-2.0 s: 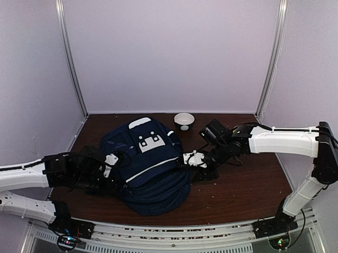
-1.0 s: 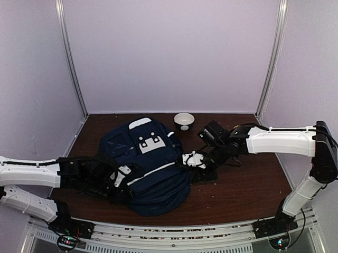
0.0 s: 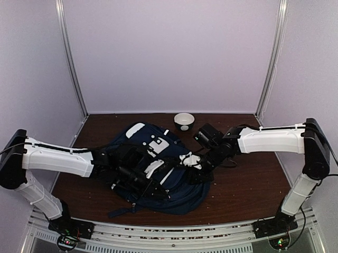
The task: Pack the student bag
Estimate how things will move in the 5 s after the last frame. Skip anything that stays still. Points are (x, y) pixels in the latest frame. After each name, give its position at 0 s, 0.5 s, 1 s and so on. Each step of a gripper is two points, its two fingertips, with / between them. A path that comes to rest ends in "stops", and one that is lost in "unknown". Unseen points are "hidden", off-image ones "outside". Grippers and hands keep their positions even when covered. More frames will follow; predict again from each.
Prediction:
robot's left gripper: (166, 197)/(167, 197) (169, 190)/(173, 195) (145, 183)/(150, 189) (141, 179)/(146, 184) (142, 182)/(146, 187) (146, 186)/(150, 194) (156, 188)/(159, 196) (154, 186)/(157, 195) (153, 187)/(156, 196) (150, 188)/(153, 196) (151, 189)/(153, 198)
robot's right gripper: (189, 184)/(189, 178) (197, 184)/(197, 176) (183, 204)/(183, 197) (178, 203)/(179, 197) (177, 202)/(178, 199) (178, 193)/(178, 192) (178, 195)/(180, 190) (178, 198)/(180, 195) (174, 198)/(176, 194) (173, 198)/(173, 197) (174, 193)/(174, 193)

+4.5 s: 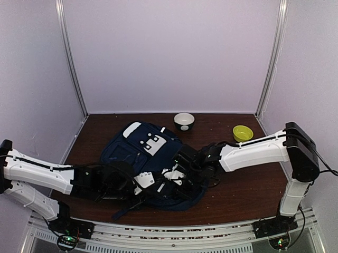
navy blue backpack: (153, 166) (153, 166) (153, 166) (154, 164) (156, 160) (158, 159) (158, 159) (158, 159) (157, 159) (157, 159) (154, 162)
robot's left gripper: (150, 187)/(153, 196) (150, 189)/(153, 198) (161, 186)/(163, 195) (165, 184)/(165, 186) (158, 185)/(158, 185) (165, 172)/(168, 184) (178, 168)/(180, 179) (180, 174)/(181, 177) (180, 172)/(180, 174) (178, 172)/(178, 174) (166, 177)/(166, 179)
robot's right gripper: (173, 198)/(173, 196) (174, 193)/(174, 193) (178, 192)/(178, 192) (184, 186)/(184, 186) (197, 176)/(197, 176) (200, 173)/(200, 173) (200, 175)/(200, 175) (200, 176)/(200, 176) (196, 175)/(197, 172) (195, 174)/(195, 174) (197, 155)/(197, 154)

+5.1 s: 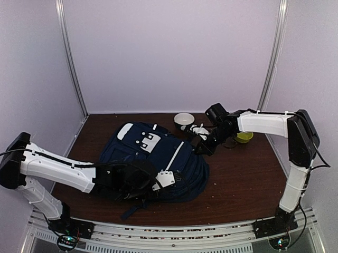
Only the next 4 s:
navy blue backpack: (154, 163) (149, 165) (147, 170) (144, 174) (143, 174) (142, 174) (141, 173) (140, 172) (136, 167)
robot's left gripper: (163, 178)/(164, 180) (149, 179)/(150, 180) (133, 175)/(140, 185) (158, 180)/(164, 191) (165, 184)/(171, 195) (162, 185)/(163, 186) (159, 180)/(160, 181) (145, 160)/(158, 175) (97, 108)/(119, 118)
robot's right gripper: (196, 153)/(196, 152) (191, 151)/(191, 150) (189, 175)/(189, 175) (185, 184)/(185, 184) (184, 184)/(184, 184) (185, 172)/(185, 171) (180, 161)/(181, 159) (221, 117)/(227, 112) (246, 104)/(263, 100)

